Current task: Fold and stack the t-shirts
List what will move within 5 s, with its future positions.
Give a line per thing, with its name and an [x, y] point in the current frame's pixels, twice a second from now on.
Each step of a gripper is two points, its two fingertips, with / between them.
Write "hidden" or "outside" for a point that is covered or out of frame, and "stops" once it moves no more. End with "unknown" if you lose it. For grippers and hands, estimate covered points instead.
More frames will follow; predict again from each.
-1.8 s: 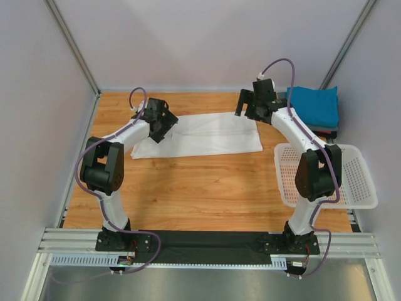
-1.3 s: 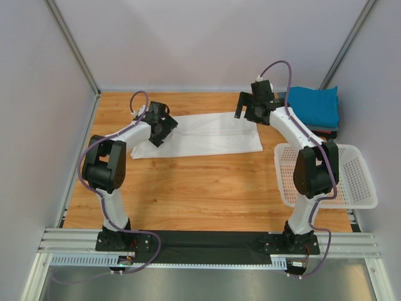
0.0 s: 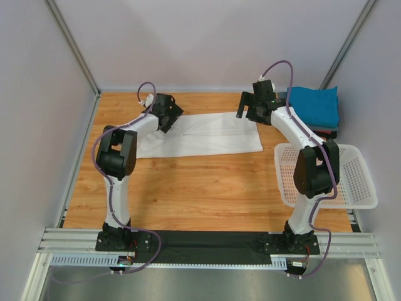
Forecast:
white t-shirt: [200, 135] [200, 135] [200, 135] [200, 134] [201, 132] [201, 132] [201, 132] [199, 138] [197, 143] [195, 148] [194, 152]
robot's left gripper: [171, 126]/[181, 113] [171, 117]/[182, 105] [162, 123]/[174, 110] [167, 129]/[178, 116] [172, 123]/[182, 110] [169, 119]/[181, 107] [159, 118]/[171, 105] [160, 133]/[171, 120] [157, 125]/[170, 115] [159, 120]/[173, 111] [172, 115]/[186, 108]
robot's right gripper: [240, 116]/[260, 121] [239, 120]/[259, 125] [238, 121]/[257, 126] [240, 123]/[259, 128] [240, 125]/[260, 130] [236, 125]/[255, 127] [228, 143]/[239, 129] [223, 145]/[230, 128] [211, 160]/[216, 143] [192, 173]/[207, 163] [177, 186]/[194, 177]

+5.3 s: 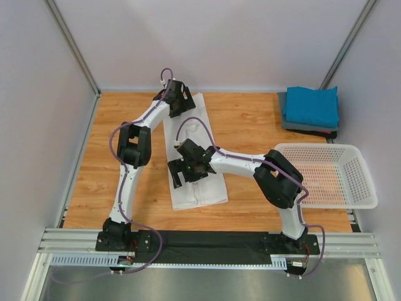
white t-shirt: [193, 154] [195, 152] [195, 152] [195, 152] [195, 152] [195, 152] [195, 152] [194, 154] [192, 153] [191, 144] [190, 140]
robot's left gripper: [180, 114]/[194, 108] [186, 112]/[201, 107] [161, 79]/[179, 75] [153, 170]/[167, 165] [161, 203]/[172, 197] [165, 206]/[175, 201] [168, 205]/[175, 201] [172, 205]/[172, 205] [164, 210]/[164, 210] [165, 180]/[165, 180] [165, 154]/[165, 154]
robot's right gripper: [175, 187]/[193, 181] [177, 167]/[197, 160] [217, 140]/[240, 140] [222, 186]/[236, 188] [217, 201]/[227, 203] [220, 202]/[227, 204] [220, 201]/[225, 202] [221, 202]/[221, 202] [221, 208]/[222, 208] [216, 180]/[216, 180] [216, 153]/[216, 153]

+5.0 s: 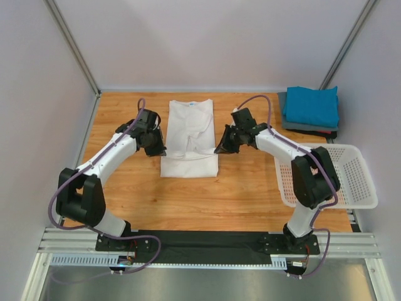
robot's left gripper: [165, 154]/[165, 154] [167, 144]/[167, 144] [167, 144]/[167, 144] [158, 134]/[172, 129] [162, 139]/[177, 131] [177, 154]/[193, 147] [182, 148]/[197, 140] [182, 135]/[198, 127] [167, 125]/[183, 117] [149, 150]/[165, 144] [155, 173]/[168, 166]
robot's right gripper: [215, 152]/[215, 152] [212, 142]/[212, 142] [212, 142]/[212, 142] [208, 131]/[217, 136] [209, 123]/[223, 131] [229, 125]/[247, 132] [249, 123]/[271, 130] [253, 126]/[274, 133] [229, 135]/[247, 140] [207, 164]/[221, 166] [210, 170]/[218, 172]

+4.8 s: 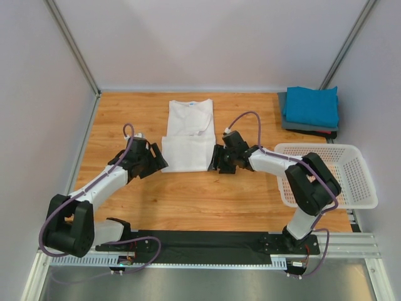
white t-shirt: [190, 137] [190, 137] [190, 137] [193, 153] [195, 158] [197, 163] [199, 168] [199, 166] [199, 164] [198, 156] [196, 145]
robot's left gripper: [153, 171]/[167, 164] [157, 175]/[168, 169] [164, 170]/[164, 170] [164, 191]/[164, 191] [157, 214]/[157, 214] [158, 185]/[158, 185] [164, 167]/[164, 167] [165, 159]/[165, 159] [168, 149]/[168, 149] [168, 139]/[168, 139] [168, 124]/[169, 124]
robot's right gripper: [208, 169]/[219, 172] [210, 169]/[218, 170] [214, 169]/[214, 169] [217, 194]/[217, 194] [223, 223]/[223, 223] [229, 194]/[229, 194] [235, 174]/[235, 174] [231, 163]/[231, 163] [231, 156]/[231, 156] [228, 148]/[228, 148] [224, 131]/[227, 132]

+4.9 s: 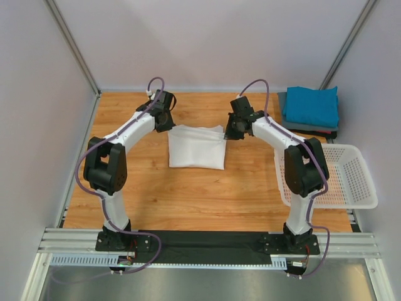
white t-shirt: [197, 147] [194, 140] [194, 140] [194, 140] [194, 140] [197, 138] [203, 136] [204, 137] [204, 137] [203, 132] [202, 124]
robot's left gripper: [168, 128]/[168, 128] [155, 112]/[173, 107] [160, 124]/[175, 120] [162, 130]/[173, 126] [170, 124]/[172, 124] [172, 121]/[172, 121] [164, 117]/[175, 113] [173, 122]/[182, 117] [182, 118]/[182, 118] [180, 111]/[180, 111] [181, 100]/[181, 100]
robot's right gripper: [226, 138]/[227, 138] [218, 112]/[231, 116] [211, 119]/[221, 120] [211, 123]/[217, 124] [213, 125]/[215, 125] [217, 120]/[217, 120] [222, 113]/[222, 113] [226, 117]/[226, 117] [228, 118]/[228, 118] [229, 116]/[229, 116] [229, 108]/[229, 108]

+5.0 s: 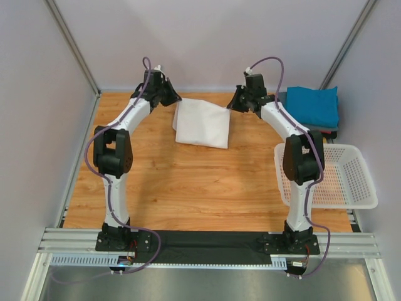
white t-shirt: [202, 124] [207, 122] [209, 121] [209, 120] [209, 120] [209, 120] [210, 123] [211, 125] [211, 125] [209, 126] [237, 122]
robot's left gripper: [181, 99]/[181, 99] [185, 103]/[185, 103] [178, 103]/[190, 98] [173, 104]/[185, 101] [177, 116]/[188, 113] [184, 121]/[193, 117] [193, 131]/[199, 128] [172, 123]/[185, 116] [167, 125]/[181, 119] [163, 125]/[177, 118] [162, 125]/[174, 118]
robot's right gripper: [229, 107]/[229, 107] [238, 112]/[239, 112] [232, 104]/[241, 107] [231, 113]/[242, 118] [228, 123]/[239, 129] [225, 122]/[235, 129] [223, 121]/[232, 129] [230, 118]/[242, 124] [228, 119]/[238, 123] [228, 124]/[228, 124] [256, 111]/[257, 111]

